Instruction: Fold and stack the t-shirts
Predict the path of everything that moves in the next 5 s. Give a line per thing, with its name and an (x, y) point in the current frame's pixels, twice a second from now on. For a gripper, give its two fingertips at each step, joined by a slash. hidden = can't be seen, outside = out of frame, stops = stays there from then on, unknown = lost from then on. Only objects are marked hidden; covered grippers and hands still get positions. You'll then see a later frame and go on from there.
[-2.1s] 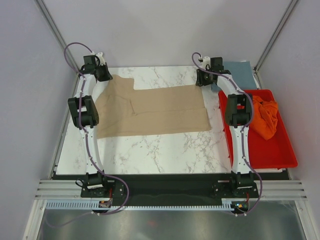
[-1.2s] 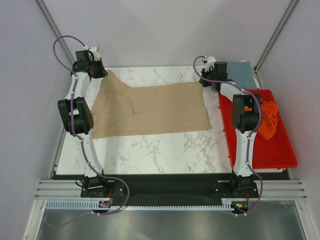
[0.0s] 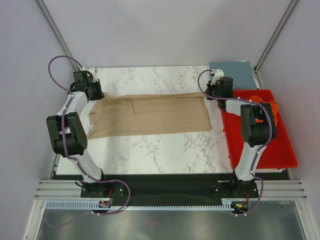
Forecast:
robot's left gripper: (104, 96)/(104, 96) (105, 102)/(105, 102) (105, 106)/(105, 106) (104, 110)/(106, 109) (102, 111)/(107, 110) (109, 117)/(113, 116) (107, 118)/(111, 117) (106, 118)/(110, 116) (105, 119)/(109, 117) (102, 116)/(108, 113) (105, 101)/(111, 98)
robot's right gripper: (206, 92)/(206, 92) (205, 95)/(205, 95) (205, 100)/(205, 100) (206, 105)/(207, 105) (202, 101)/(205, 101) (199, 100)/(203, 100) (201, 98)/(204, 98) (200, 96)/(203, 96) (202, 107)/(203, 107) (203, 106)/(206, 105) (192, 99)/(196, 99)

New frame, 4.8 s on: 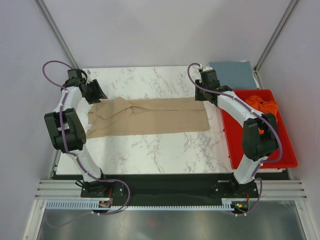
robot's left gripper: (101, 101)/(107, 98) (110, 103)/(115, 101) (111, 99)/(116, 97) (115, 99)/(120, 98) (120, 98)/(123, 97) (124, 101)/(124, 101) (129, 118)/(131, 117) (106, 113)/(111, 110) (108, 104)/(113, 101) (113, 107)/(115, 106) (103, 119)/(106, 117)
robot's right gripper: (196, 97)/(200, 97) (190, 100)/(194, 99) (190, 101)/(194, 101) (190, 103)/(194, 102) (190, 103)/(194, 103) (189, 103)/(193, 103) (188, 105)/(192, 104) (159, 106)/(163, 106) (140, 114)/(145, 114) (142, 113)/(146, 114) (142, 117)/(146, 117)

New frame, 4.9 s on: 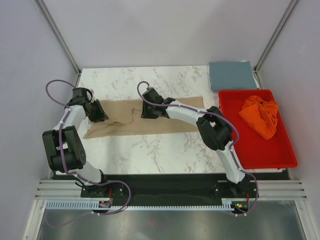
tan t-shirt: (147, 116) (147, 116) (147, 116) (147, 116) (147, 116) (147, 116) (145, 112) (142, 106) (142, 106) (142, 106) (141, 109)
robot's left gripper: (105, 119)/(108, 118) (102, 123)/(106, 119) (105, 126)/(105, 126) (104, 123)/(104, 123) (103, 127)/(103, 127) (99, 111)/(100, 110) (99, 105)/(100, 104) (107, 79)/(108, 77) (117, 88)/(120, 86) (156, 117)/(158, 116) (153, 126)/(155, 126)
robot's right gripper: (142, 117)/(146, 117) (135, 120)/(139, 120) (131, 121)/(134, 121) (133, 120)/(133, 120) (135, 122)/(135, 122) (136, 114)/(139, 114) (147, 100)/(151, 100) (158, 97)/(162, 97) (174, 109)/(179, 109) (193, 123)/(198, 123) (197, 125)/(202, 125)

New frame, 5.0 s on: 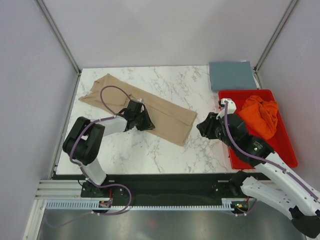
tan t-shirt: (141, 109) (141, 117) (142, 117) (143, 117) (150, 118) (156, 119) (156, 119) (156, 120) (156, 121) (157, 121) (153, 116)
robot's left gripper: (152, 128)/(154, 127) (128, 128)/(132, 126) (107, 115)/(112, 110) (108, 113)/(110, 111) (122, 99)/(122, 99) (131, 100)/(134, 97) (140, 128)/(144, 126) (139, 134)/(142, 133) (124, 125)/(129, 122) (125, 110)/(130, 106) (130, 95)/(130, 95)
robot's right gripper: (197, 126)/(202, 126) (178, 126)/(185, 125) (182, 123)/(188, 122) (188, 128)/(191, 127) (192, 144)/(192, 144) (190, 149)/(190, 149) (190, 149)/(190, 149) (189, 148)/(189, 148) (182, 137)/(188, 138) (171, 100)/(177, 100) (169, 97)/(175, 97)

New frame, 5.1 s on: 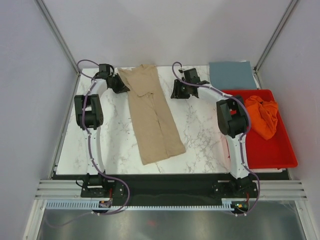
tan t-shirt: (152, 114) (146, 110) (146, 111) (148, 115) (154, 124) (155, 125) (155, 124) (156, 121) stops
robot's left gripper: (129, 90)/(129, 90) (118, 93)/(121, 90) (124, 111)/(128, 109) (121, 117)/(126, 114) (121, 119)/(126, 116) (126, 112)/(130, 108) (129, 100)/(131, 99) (139, 90)/(139, 90) (142, 92)/(144, 91) (133, 121)/(137, 119) (138, 153)/(143, 152)
robot's right gripper: (172, 98)/(177, 98) (177, 126)/(183, 127) (172, 139)/(178, 139) (179, 148)/(179, 148) (183, 162)/(184, 162) (168, 110)/(174, 111) (165, 92)/(170, 92) (169, 91)/(174, 92) (179, 100)/(184, 102) (180, 139)/(185, 141) (180, 162)/(183, 162)

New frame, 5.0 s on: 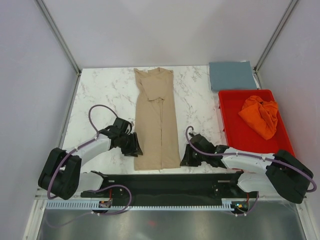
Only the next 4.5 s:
tan t-shirt: (157, 119) (157, 119) (157, 119) (157, 119) (150, 127) stops
robot's left gripper: (138, 155)/(142, 153) (133, 133)/(137, 132) (139, 148)/(140, 147) (147, 137)/(147, 137) (134, 142)/(135, 142) (158, 112)/(159, 112) (162, 118)/(163, 118) (163, 118)/(164, 118) (164, 118)/(164, 118) (152, 119)/(156, 118)
robot's right gripper: (181, 165)/(181, 165) (174, 175)/(174, 175) (176, 151)/(177, 151) (179, 141)/(180, 141) (180, 106)/(184, 107) (178, 88)/(181, 89) (172, 80)/(174, 82) (171, 76)/(173, 77) (171, 74)/(173, 75) (175, 77)/(180, 80)

